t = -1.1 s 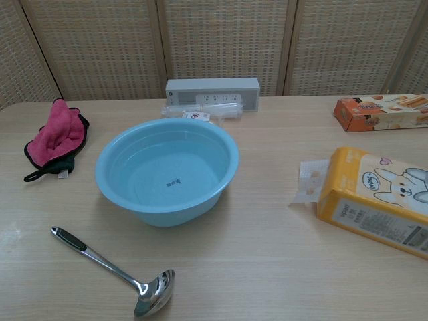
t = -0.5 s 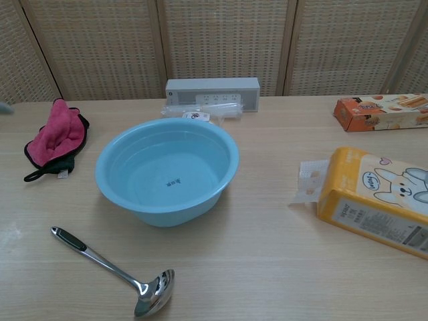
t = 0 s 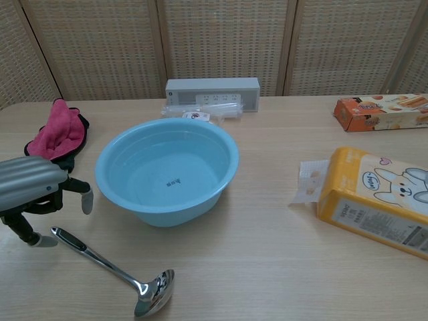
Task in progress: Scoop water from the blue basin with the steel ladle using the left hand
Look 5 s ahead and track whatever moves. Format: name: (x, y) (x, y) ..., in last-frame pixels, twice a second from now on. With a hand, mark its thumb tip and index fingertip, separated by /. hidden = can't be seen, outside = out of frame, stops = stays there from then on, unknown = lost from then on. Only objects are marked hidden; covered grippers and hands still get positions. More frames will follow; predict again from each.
steel ladle with black handle: (125, 276) (125, 276) (125, 276) (125, 277) (120, 280) (106, 271) (109, 225) (129, 169) (159, 159) (173, 169) (174, 171)
left robot hand: (57, 243)/(87, 213) (72, 243)/(89, 229) (77, 250)/(91, 241) (81, 252)/(93, 245) (83, 247)/(92, 244) (69, 228)/(78, 225) (68, 185)/(76, 181) (84, 139)/(91, 135) (112, 135)/(119, 131) (130, 146)/(136, 143) (132, 149)/(137, 146)

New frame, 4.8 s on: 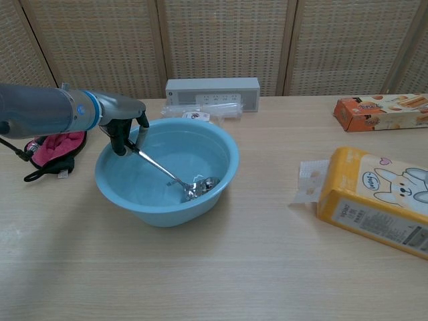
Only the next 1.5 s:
steel ladle with black handle: (175, 173) (172, 170) (171, 156) (163, 128)
left robot hand: (132, 150)/(138, 148) (130, 146)/(136, 143) (127, 131)/(132, 128) (117, 93)/(123, 91)

